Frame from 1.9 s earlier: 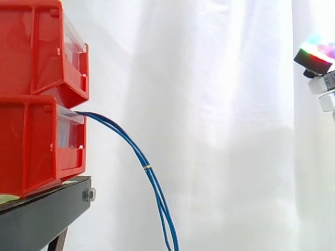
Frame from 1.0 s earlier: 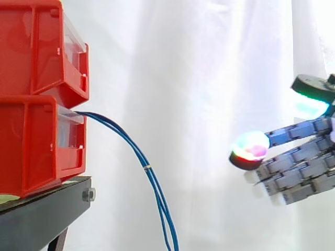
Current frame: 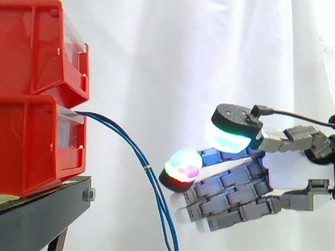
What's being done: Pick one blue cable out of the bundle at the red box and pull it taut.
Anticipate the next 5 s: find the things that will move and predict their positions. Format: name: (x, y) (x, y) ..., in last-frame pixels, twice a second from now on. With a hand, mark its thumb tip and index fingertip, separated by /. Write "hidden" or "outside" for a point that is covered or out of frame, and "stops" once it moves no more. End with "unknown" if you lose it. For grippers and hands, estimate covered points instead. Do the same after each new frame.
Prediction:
blue cable: (146, 166) (146, 166) (146, 166) (154, 165) (155, 162) (155, 162) (152, 163) (150, 165) (150, 166) (149, 166) (146, 166)
blue cable: (149, 165) (149, 165) (149, 165) (158, 163) (157, 161) (158, 161) (155, 161) (153, 162) (152, 164) (151, 165) (148, 165)
blue cable: (147, 168) (147, 168) (147, 168) (157, 164) (155, 163) (156, 162) (153, 162) (151, 164) (150, 166) (148, 167) (145, 167)
five-fingered robot hand: (211, 138)/(170, 168) (180, 170)/(127, 207) (173, 172)/(117, 210) (161, 168)/(129, 187) (156, 158)/(124, 178) (150, 149)/(120, 169) (150, 147)/(117, 172) (151, 151)/(117, 176) (153, 159)/(120, 181) (154, 165)/(121, 185) (150, 167)/(118, 187)

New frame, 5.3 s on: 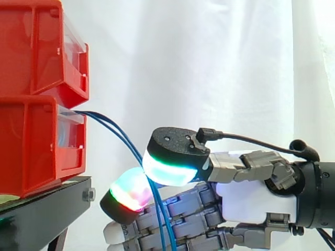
blue cable: (143, 166) (141, 165) (177, 160) (209, 147) (206, 144) (205, 148) (204, 148) (201, 145) (199, 141) stops
blue cable: (146, 165) (143, 164) (176, 158) (209, 148) (216, 148) (218, 152) (222, 152) (220, 148) (216, 143) (213, 143) (211, 144)
blue cable: (143, 167) (140, 166) (175, 160) (208, 148) (216, 149) (218, 152) (221, 152) (218, 147) (214, 142) (211, 143) (208, 143)
five-fingered robot hand: (148, 168)/(116, 188) (142, 165)/(113, 184) (165, 146)/(139, 163) (184, 128)/(163, 144) (192, 132)/(172, 148) (198, 138)/(179, 153) (198, 136)/(181, 152) (194, 131)/(178, 147) (188, 126)/(173, 141) (187, 126)/(175, 144) (185, 127)/(178, 148)

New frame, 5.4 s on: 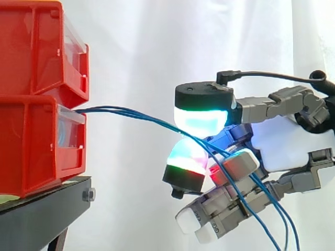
blue cable: (197, 141) (198, 142) (199, 142) (180, 152) (148, 167) (139, 170) (128, 172) (129, 172) stops
blue cable: (208, 144) (209, 143) (209, 141) (208, 139) (207, 137) (206, 137) (207, 136) (210, 136) (213, 124) (215, 115) (215, 113)
blue cable: (205, 143) (206, 142) (206, 140) (206, 138) (205, 136) (204, 136) (205, 136) (208, 136) (213, 126) (217, 117) (216, 115)
five-fingered robot hand: (184, 127)/(180, 150) (185, 127)/(179, 148) (187, 127)/(178, 146) (194, 130)/(178, 143) (197, 128)/(180, 142) (185, 117)/(180, 142) (182, 114)/(180, 141) (183, 120)/(180, 139) (184, 110)/(181, 128) (184, 102)/(182, 119) (185, 97)/(181, 116)

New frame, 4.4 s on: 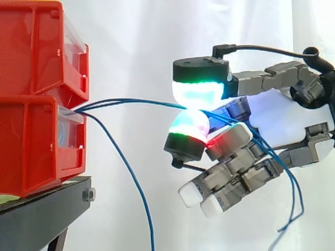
blue cable: (217, 117) (216, 115) (211, 113) (208, 115) (209, 116) (211, 115) (212, 113) (212, 112) (208, 110) (213, 112) (211, 109)
five-fingered robot hand: (184, 102)/(182, 119) (185, 98)/(181, 117) (195, 111)/(180, 115) (194, 99)/(178, 117) (187, 94)/(179, 117) (188, 100)/(180, 115) (193, 105)/(179, 113) (199, 111)/(179, 112) (185, 83)/(177, 111) (184, 95)/(178, 112) (192, 97)/(181, 110)

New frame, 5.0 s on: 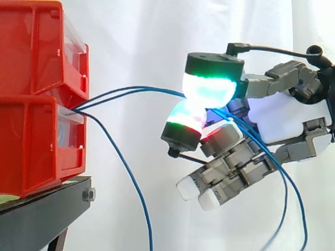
blue cable: (216, 110) (216, 109) (218, 109) (219, 106) (222, 105) (222, 104) (219, 104) (223, 110) (221, 117) (214, 126) (213, 123)
blue cable: (211, 109) (212, 108) (215, 108) (214, 104) (216, 102) (218, 103) (218, 105) (220, 108) (217, 116) (214, 126) (216, 125)
five-fingered robot hand: (192, 97)/(181, 110) (185, 84)/(180, 108) (183, 84)/(180, 107) (189, 88)/(179, 104) (182, 82)/(180, 102) (180, 84)/(180, 103) (183, 84)/(179, 104) (188, 88)/(179, 104) (192, 98)/(182, 114) (193, 112)/(185, 129) (190, 116)/(185, 133)

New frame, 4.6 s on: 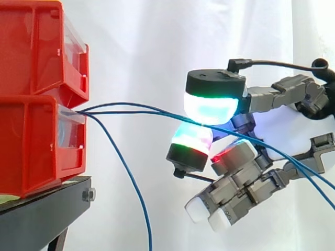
blue cable: (213, 128) (213, 122) (213, 117) (216, 121) (219, 128) (222, 132) (220, 129) (219, 126) (219, 123) (219, 121) (219, 119)
blue cable: (214, 128) (217, 124) (220, 120) (220, 122) (218, 127) (217, 130) (218, 128) (219, 127) (217, 124) (213, 120) (209, 117)
five-fingered robot hand: (193, 115)/(185, 132) (189, 116)/(186, 134) (185, 117)/(186, 136) (188, 115)/(182, 138) (194, 112)/(178, 140) (198, 110)/(175, 140) (197, 110)/(178, 133) (196, 110)/(181, 127) (195, 108)/(181, 122) (193, 105)/(179, 119) (193, 102)/(178, 116)

